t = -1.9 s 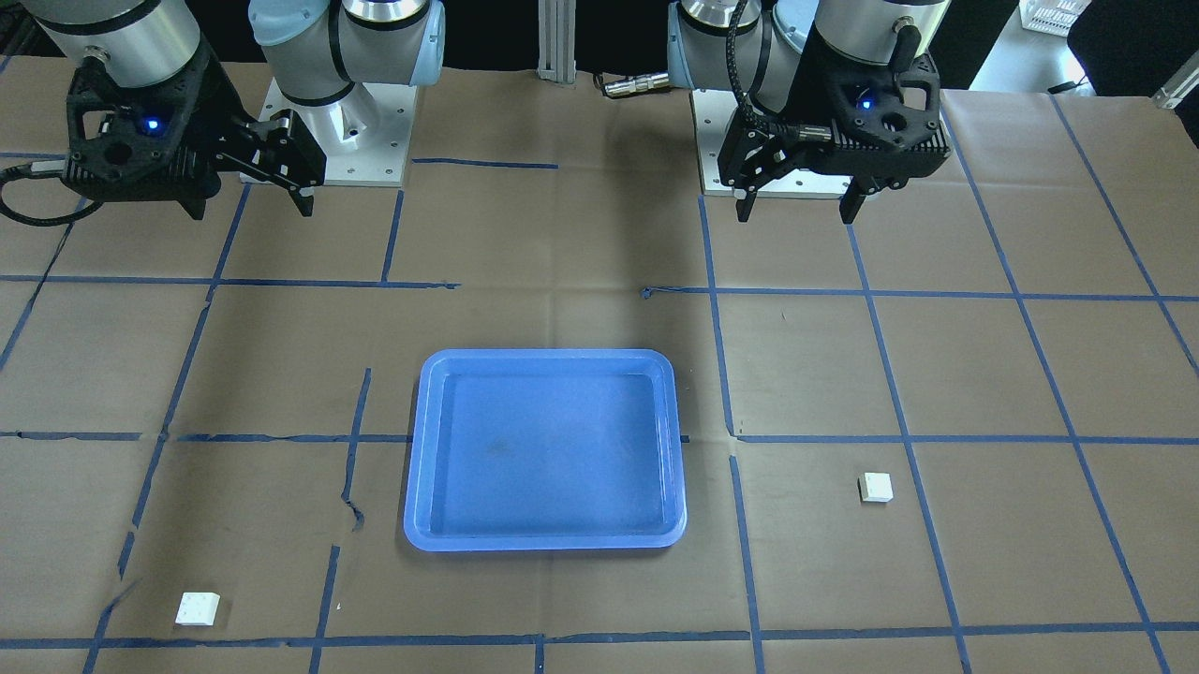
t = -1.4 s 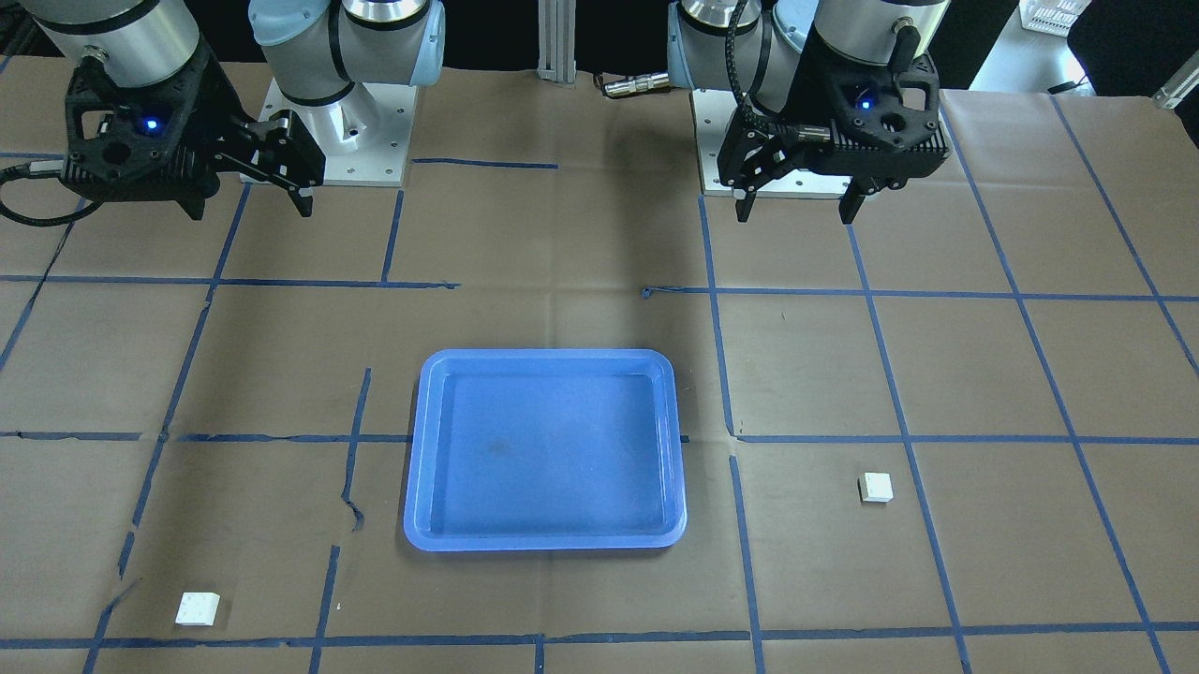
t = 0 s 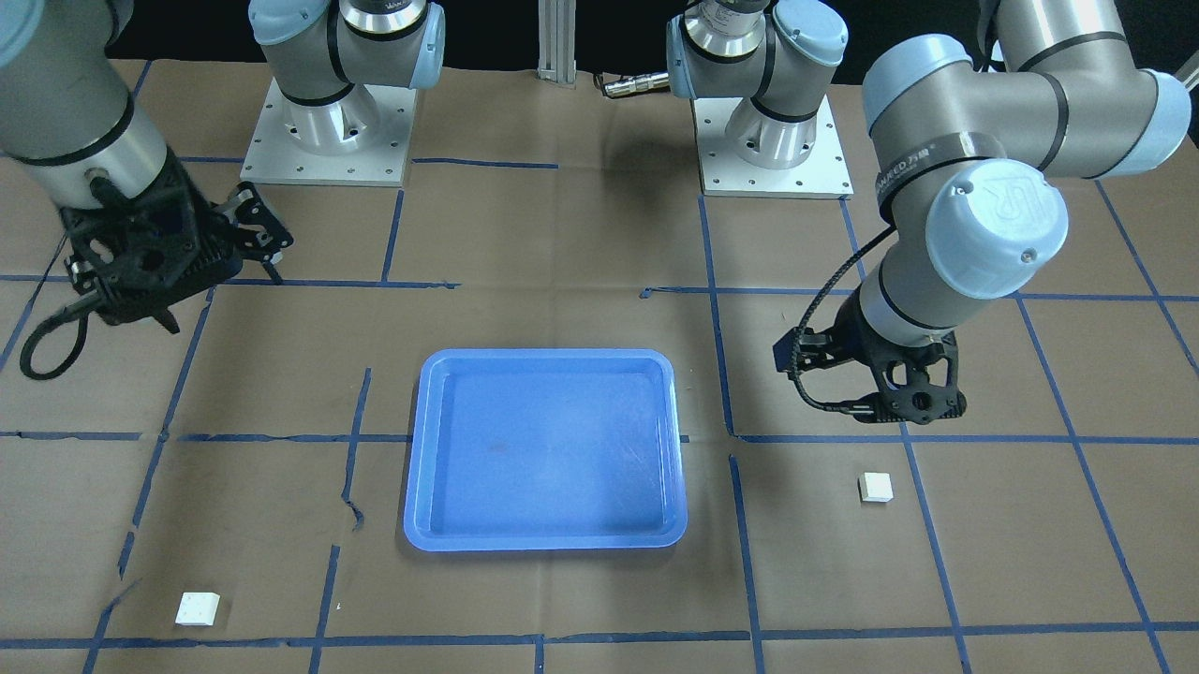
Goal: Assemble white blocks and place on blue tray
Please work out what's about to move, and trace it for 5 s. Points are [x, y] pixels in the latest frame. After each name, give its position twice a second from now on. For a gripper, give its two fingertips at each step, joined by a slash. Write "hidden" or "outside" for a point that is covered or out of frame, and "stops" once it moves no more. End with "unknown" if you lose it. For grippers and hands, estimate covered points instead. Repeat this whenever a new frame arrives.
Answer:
white block: [875, 487] [875, 487] [875, 487] [875, 487] [875, 487] [875, 487] [875, 487] hidden hidden [564, 419] [564, 423]
white block: [197, 608] [197, 608] [197, 608] [197, 608] [197, 608] [197, 608] [197, 608] [195, 608] [189, 607] [174, 607] [153, 589]
robot's left gripper: [873, 366]/[795, 370] [932, 446]/[858, 439] [920, 478]/[849, 467] [906, 483]/[838, 472] [895, 483]/[841, 476] [896, 485]/[869, 482] [834, 482]/[806, 474] [658, 441]/[638, 424] [583, 426]/[576, 403] [573, 432]/[570, 409] [574, 440]/[571, 409]
robot's right gripper: [272, 279]/[178, 322] [168, 320]/[110, 401] [153, 404]/[128, 489] [155, 475]/[133, 559] [189, 538]/[170, 621] [214, 547]/[197, 626] [208, 554]/[191, 634] [207, 560]/[189, 636] [206, 583]/[197, 618] [181, 599]/[172, 631] [159, 580]/[148, 614]

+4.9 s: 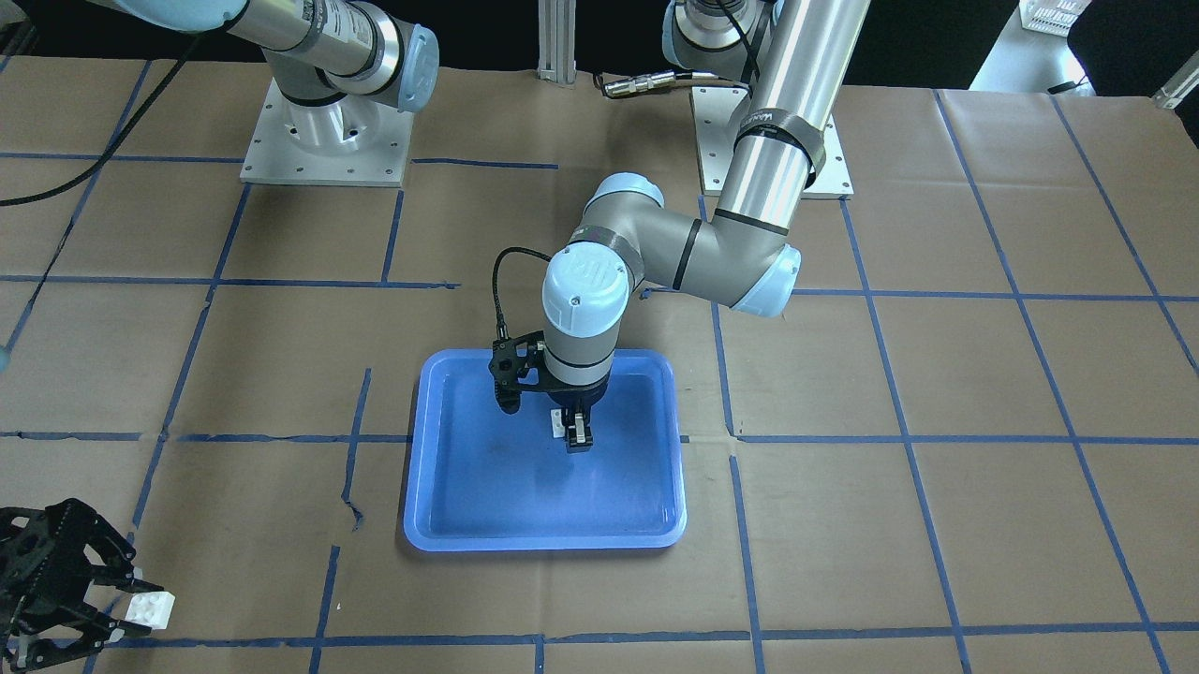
white block: [150, 608] [162, 542] [283, 488] [409, 435] [479, 413] [499, 419] [518, 425] [532, 428] stops
robot's left gripper: [574, 437]/[571, 413] [577, 438]/[570, 378] [626, 355]/[609, 288] [667, 294]/[639, 226] [721, 263]/[652, 217] [779, 226]/[688, 217] [840, 204]/[747, 206] [854, 205]/[761, 208] [844, 211]/[754, 210] stops
robot's right gripper: [159, 593]/[148, 627] [172, 531]/[161, 564] [263, 449]/[257, 478] [409, 410]/[408, 436] [508, 409]/[508, 434] [526, 424]/[524, 448] [527, 421]/[525, 445] [532, 417]/[531, 440] stops

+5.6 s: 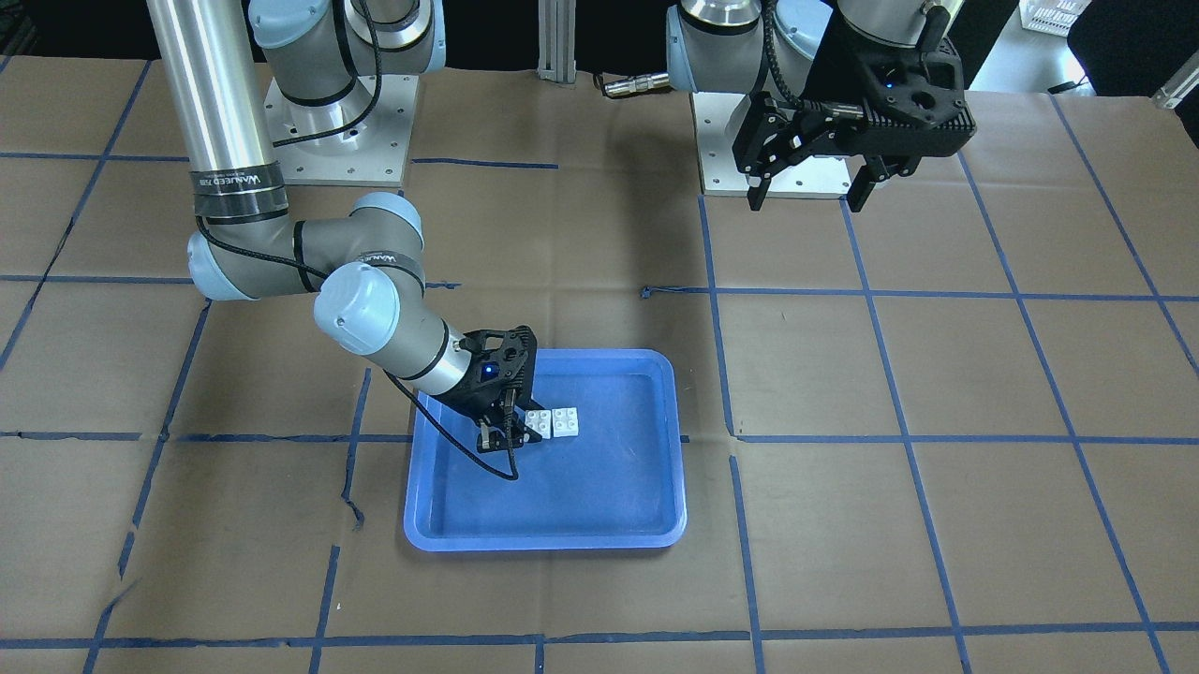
robot's right gripper: [540, 413]/[538, 437] [540, 413]/[538, 436] [544, 411]/[542, 434] [547, 409]/[545, 432] [547, 410]/[546, 433] [548, 415]/[546, 438] [547, 404]/[543, 448] [546, 393]/[536, 454] [544, 385]/[531, 448] [497, 361]/[459, 424] [408, 345]/[330, 376]

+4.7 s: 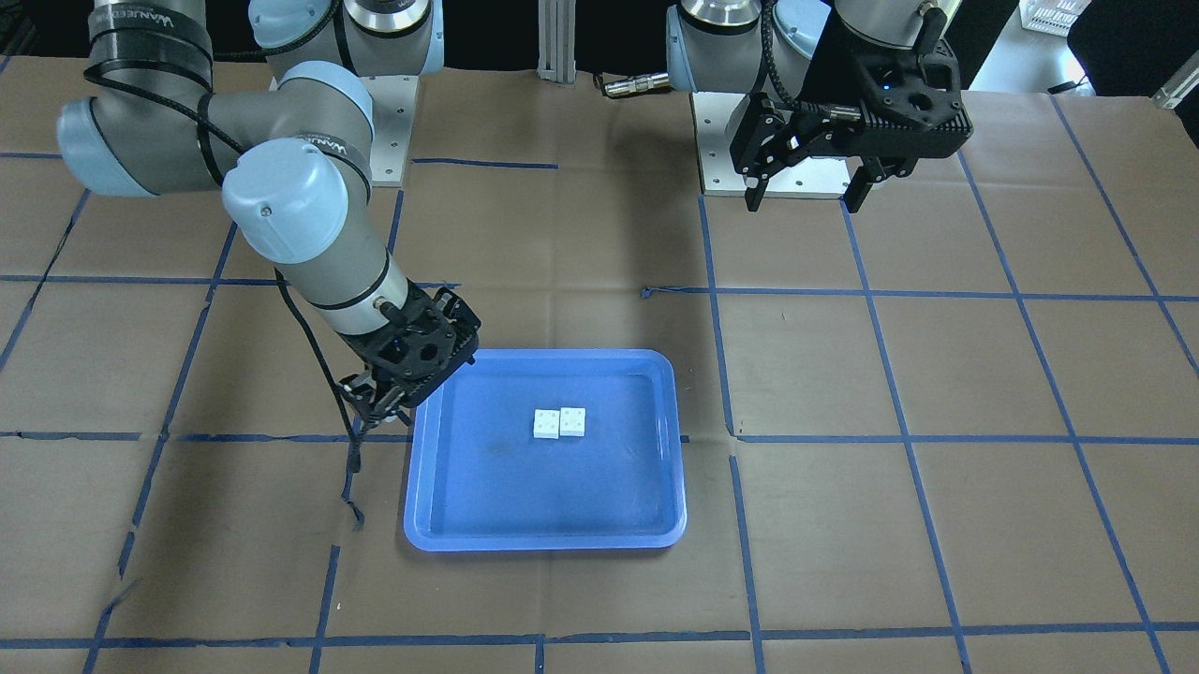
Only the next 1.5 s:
robot's right gripper: [467, 362]/[411, 416] [381, 316]/[295, 333] [324, 239]/[229, 236] [317, 227]/[222, 223]

